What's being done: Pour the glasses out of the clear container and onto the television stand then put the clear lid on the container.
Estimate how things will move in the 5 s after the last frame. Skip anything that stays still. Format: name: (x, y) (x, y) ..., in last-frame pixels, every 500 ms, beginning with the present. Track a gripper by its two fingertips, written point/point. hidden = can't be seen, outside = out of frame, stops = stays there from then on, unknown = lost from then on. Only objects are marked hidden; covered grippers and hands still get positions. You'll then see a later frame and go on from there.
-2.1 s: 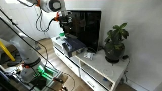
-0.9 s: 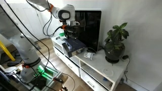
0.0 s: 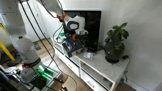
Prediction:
clear plastic container: (89, 55) (89, 55) (89, 55) (89, 55) (89, 55) (89, 55) (89, 55) (89, 55) (88, 54) (87, 53) (87, 51)
white-framed sunglasses: (89, 56) (89, 56) (89, 56) (89, 56) (89, 56) (89, 56) (89, 55) (89, 55) (89, 55) (88, 53) (88, 52)
gripper: (82, 48)/(76, 46) (87, 51)/(81, 49) (92, 54)/(86, 51) (95, 57)/(89, 54) (95, 57)/(90, 54) (93, 56)/(91, 54) (92, 54)/(92, 54) (92, 53)/(92, 52) (91, 52)/(91, 52) (91, 51)/(91, 51) (90, 49)/(90, 49)

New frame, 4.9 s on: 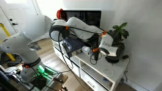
clear plastic container: (87, 51) hidden hidden hidden (88, 47) (86, 47) (84, 50) (86, 53) (89, 53) (91, 52) (91, 52)
white-framed sunglasses: (88, 52) hidden hidden (93, 63) stops
gripper: (90, 50)/(90, 49) (89, 47)/(89, 46) (91, 45)/(91, 44) (91, 47)/(91, 46) (91, 46)/(91, 46) (89, 44)/(89, 44) (86, 47)/(85, 47) (86, 50)/(86, 50) (88, 50)/(87, 50) (88, 48)/(86, 48) (91, 45)/(86, 44)

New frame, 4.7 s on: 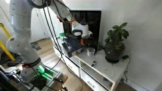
clear round lid: (108, 72) (108, 72) (108, 72) (108, 72) (108, 72) (108, 72) (108, 72) (108, 72) (108, 72) (108, 71) (105, 66)
gripper: (88, 46)/(85, 46) (95, 49)/(88, 47) (101, 65)/(94, 59) (102, 65)/(95, 59) (103, 67)/(98, 61) (107, 75)/(103, 68) (109, 78)/(106, 72) (109, 77)/(106, 72) (109, 77)/(108, 75) (109, 76)/(108, 75) (110, 69)/(110, 69)

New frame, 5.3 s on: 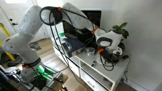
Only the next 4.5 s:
clear round lid: (102, 60) (93, 53) (91, 51) stops
gripper: (106, 64)/(106, 64) (97, 56)/(97, 56) (95, 53)/(94, 52) (94, 51)/(94, 51) (94, 52)/(94, 51) (94, 51)/(94, 51) (94, 51)/(94, 51) (94, 52)/(94, 52) (95, 52)/(93, 51) (97, 50)/(92, 46)

